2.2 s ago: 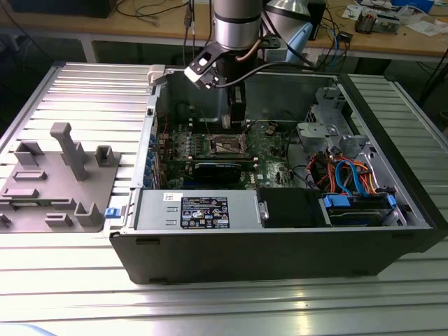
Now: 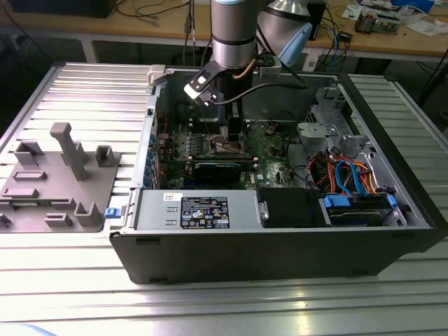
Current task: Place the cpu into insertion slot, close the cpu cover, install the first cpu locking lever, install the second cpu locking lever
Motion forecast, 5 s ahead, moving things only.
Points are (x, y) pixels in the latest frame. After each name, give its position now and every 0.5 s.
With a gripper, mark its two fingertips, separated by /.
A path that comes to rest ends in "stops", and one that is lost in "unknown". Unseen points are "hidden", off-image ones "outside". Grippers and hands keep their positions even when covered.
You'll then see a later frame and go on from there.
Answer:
square silver CPU: (230, 132) (229, 133) (228, 137) (226, 142) stops
gripper: (233, 140)/(231, 127) (232, 141)/(230, 128) (230, 146)/(229, 133) (228, 151)/(227, 139) stops

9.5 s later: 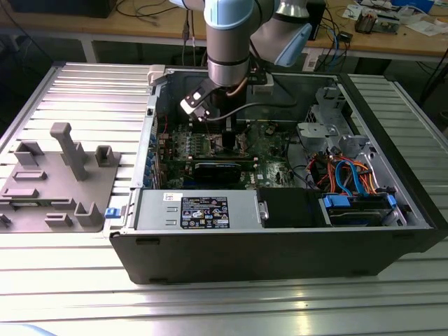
gripper: (228, 152)/(228, 137) (228, 150)/(228, 135) (229, 148)/(228, 133) (229, 146)/(228, 137) (229, 142)/(229, 141) stops

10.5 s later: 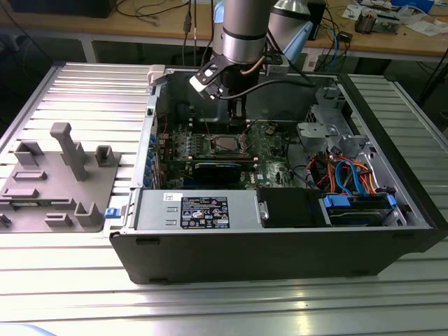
gripper: (233, 131)/(233, 131) (233, 131)/(233, 131) (233, 131)/(233, 131) (233, 129)/(233, 129) (233, 128)/(233, 128) (233, 127)/(233, 127) (233, 126)/(233, 126) (234, 124)/(234, 124) stops

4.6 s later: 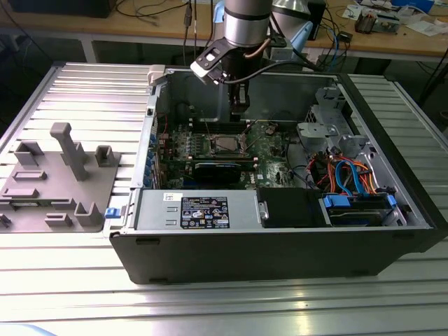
gripper: (234, 121)/(234, 121) (235, 121)/(235, 121) (237, 121)/(237, 121) (238, 121)/(238, 121) (238, 121)/(238, 121) (239, 121)/(239, 121) (239, 121)/(239, 121) (240, 121)/(240, 121) stops

